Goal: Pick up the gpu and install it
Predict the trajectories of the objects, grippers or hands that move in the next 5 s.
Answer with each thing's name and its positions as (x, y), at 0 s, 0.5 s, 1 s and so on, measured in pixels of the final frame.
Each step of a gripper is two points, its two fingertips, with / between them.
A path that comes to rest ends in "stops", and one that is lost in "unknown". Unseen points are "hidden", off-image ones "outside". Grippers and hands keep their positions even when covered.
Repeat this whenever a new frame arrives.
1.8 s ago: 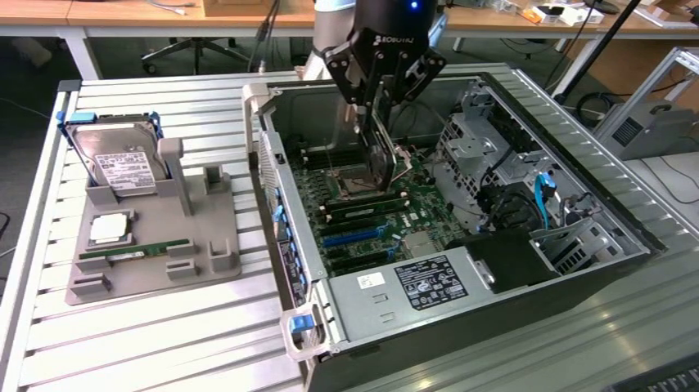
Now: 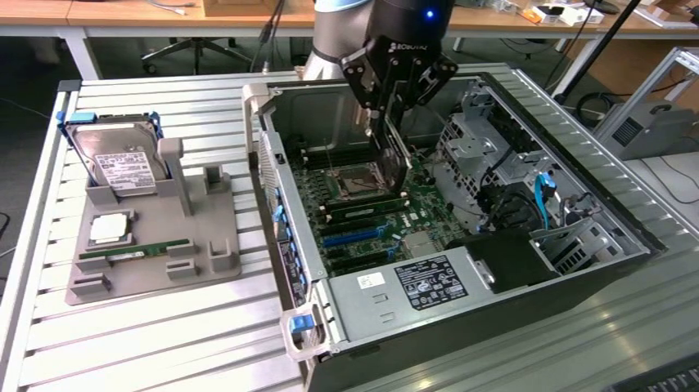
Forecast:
graphics card: (388, 148) (395, 148) (402, 148) stops
gripper: (391, 129)/(378, 130) (395, 130)/(383, 131) (404, 131)/(392, 132) (410, 131)/(398, 132) stops

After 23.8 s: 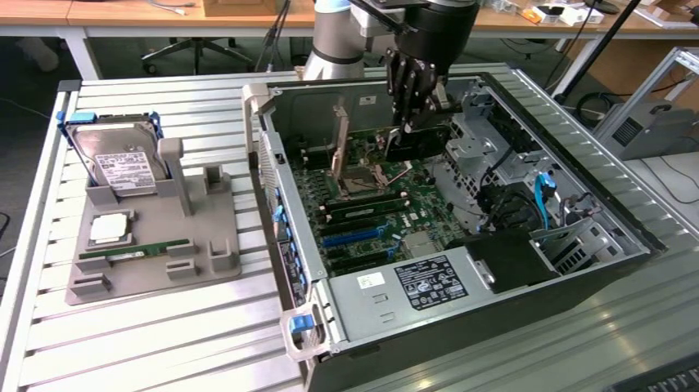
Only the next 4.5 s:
graphics card: (391, 146) (389, 147) (388, 147) (386, 148) (385, 149) (382, 151) (379, 155) (379, 159) (380, 164) (381, 169)
gripper: (398, 131)/(403, 139) (397, 131)/(402, 140) (396, 132)/(401, 140) (394, 133)/(399, 142) (392, 135)/(397, 143) (390, 138)/(395, 146) (386, 141)/(391, 149) (387, 145)/(392, 153) (388, 150)/(393, 159) (389, 156)/(394, 165)

